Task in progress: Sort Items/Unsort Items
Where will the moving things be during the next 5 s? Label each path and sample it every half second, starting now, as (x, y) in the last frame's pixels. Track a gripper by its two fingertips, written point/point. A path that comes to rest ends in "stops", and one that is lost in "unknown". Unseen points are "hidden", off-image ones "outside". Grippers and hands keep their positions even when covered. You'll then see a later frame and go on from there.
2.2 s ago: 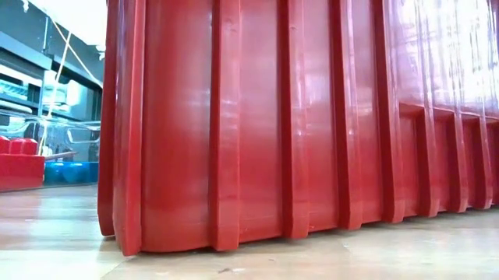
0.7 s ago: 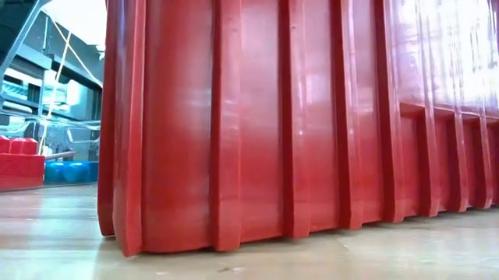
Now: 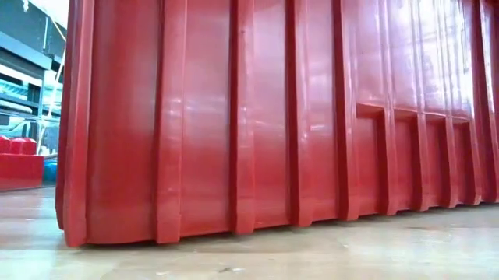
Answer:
red ribbed plastic crate: (278, 113) (262, 112) (249, 111) stops

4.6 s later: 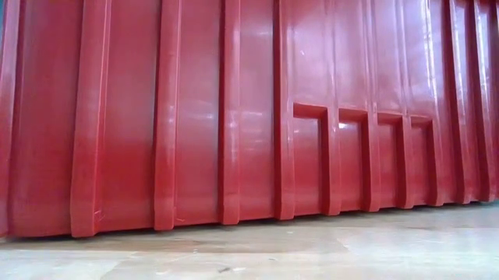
red ribbed plastic crate: (249, 111) (249, 110) (249, 110) (249, 110) (249, 110) (249, 110) (245, 109) (242, 107) stops

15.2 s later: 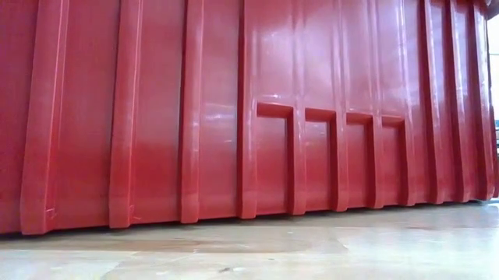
red ribbed plastic crate: (243, 109) (243, 109) (245, 110) (247, 111) (248, 111) (249, 111) (249, 111) (249, 111) (268, 109) (287, 106) (303, 104)

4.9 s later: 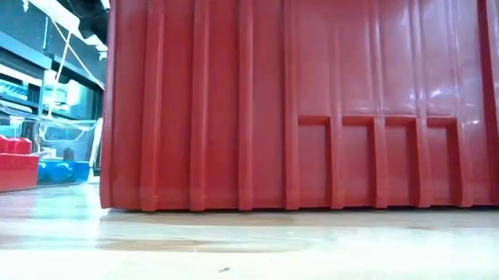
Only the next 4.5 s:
red ribbed plastic crate: (302, 104) (306, 104) (308, 104) (308, 104) (309, 104) (315, 103) (315, 103) (313, 103) (311, 103) (305, 104)
black robot gripper: (139, 82)/(154, 74) (143, 82)/(159, 74) (145, 82)/(161, 74) (145, 81)/(161, 74) (148, 79)/(163, 72) (154, 76)/(170, 68) outside outside outside outside

